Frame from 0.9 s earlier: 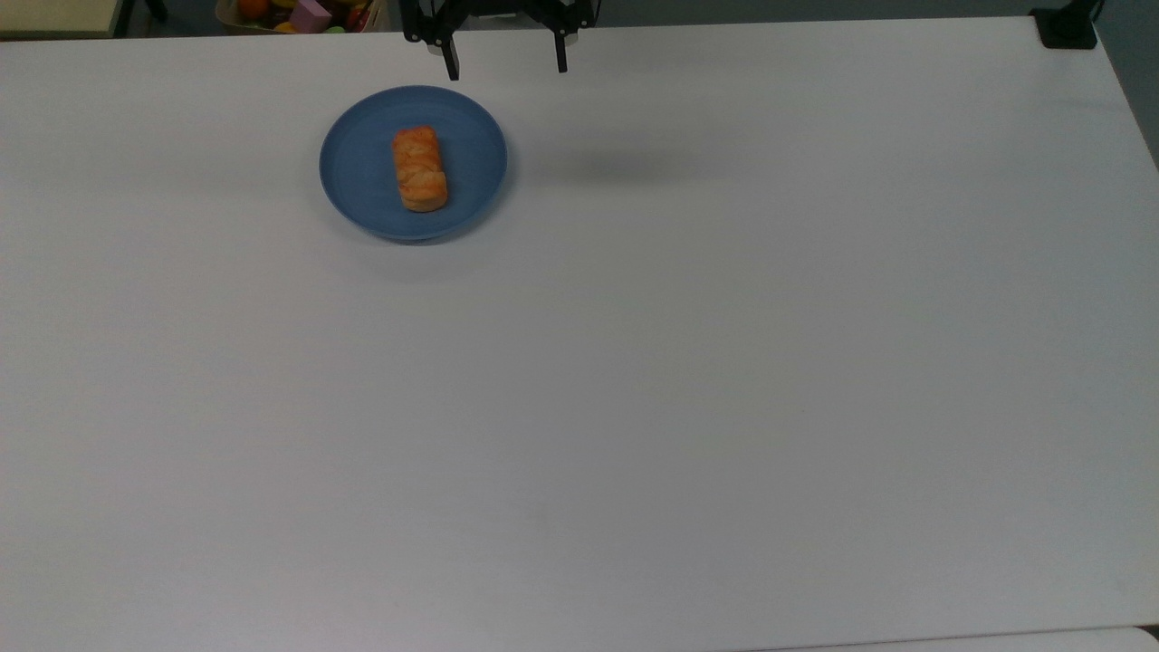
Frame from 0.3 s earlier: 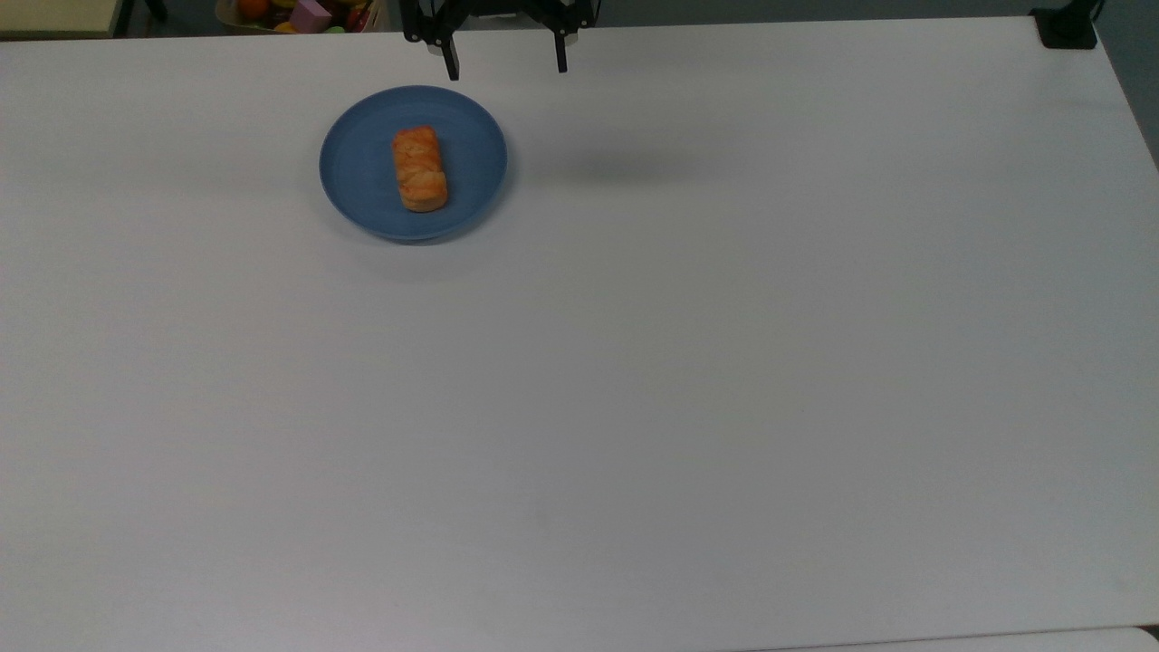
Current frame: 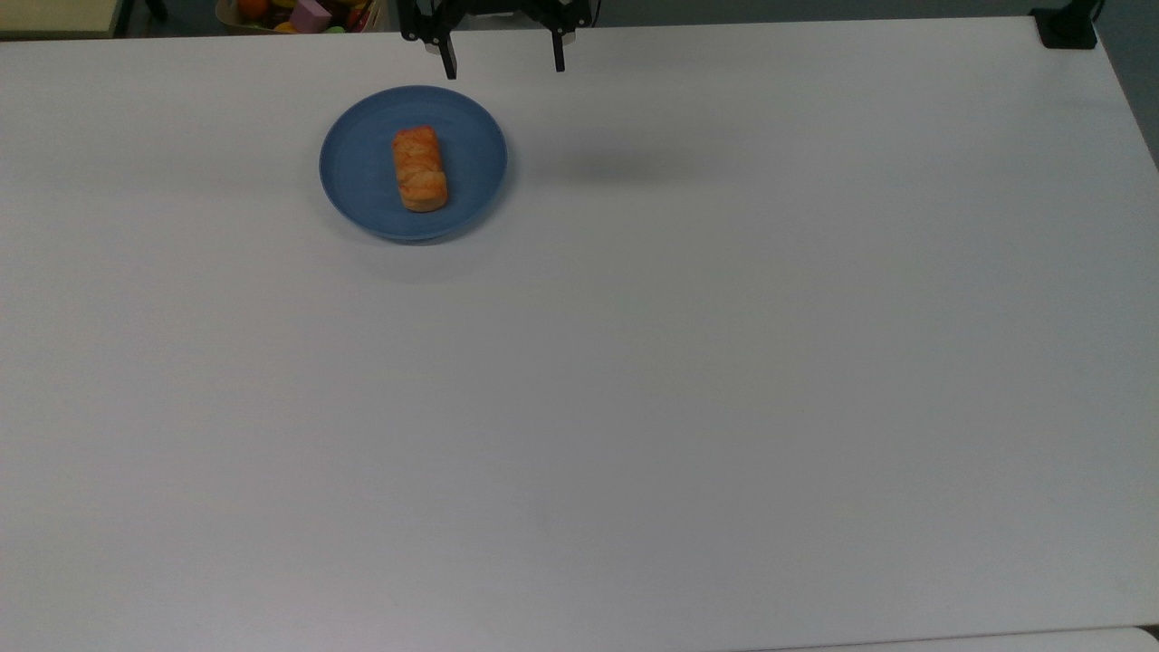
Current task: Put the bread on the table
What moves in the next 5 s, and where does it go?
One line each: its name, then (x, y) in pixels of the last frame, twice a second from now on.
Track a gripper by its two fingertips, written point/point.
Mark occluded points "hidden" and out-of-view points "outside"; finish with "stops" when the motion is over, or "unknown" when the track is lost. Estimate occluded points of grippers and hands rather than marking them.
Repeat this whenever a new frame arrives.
golden bread roll: (420, 168) (420, 168) (420, 168) (420, 168) (420, 168) (420, 168) (417, 169) (412, 170) (403, 135) (452, 55) (619, 9)
gripper: (455, 69)/(553, 63) (449, 72)/(546, 62) (381, 79)/(476, 68) (358, 93)/(444, 86) (372, 112)/(449, 99) (368, 147)/(441, 136) (376, 167)/(443, 158) (396, 170)/(426, 166) (384, 135)/(415, 132) (431, 54)/(466, 47) (592, 6)/outside

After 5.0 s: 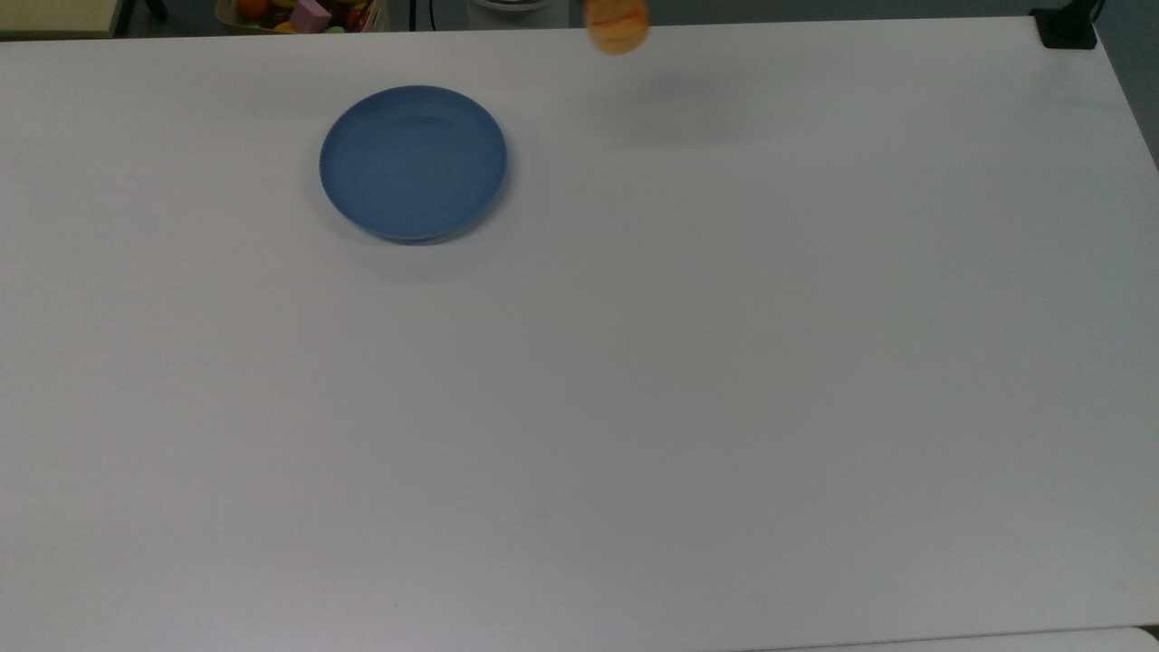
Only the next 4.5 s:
golden bread roll: (614, 9) (764, 4) (808, 54) (826, 101) (824, 128) stops
gripper: (586, 7)/outside outside (804, 60)/(835, 53) (808, 109)/(837, 102) (804, 138)/(833, 130) (792, 139)/(853, 124) (774, 109)/(846, 98) (675, 52)/(763, 56) (548, 38)/(641, 49) (467, 41)/(562, 38)

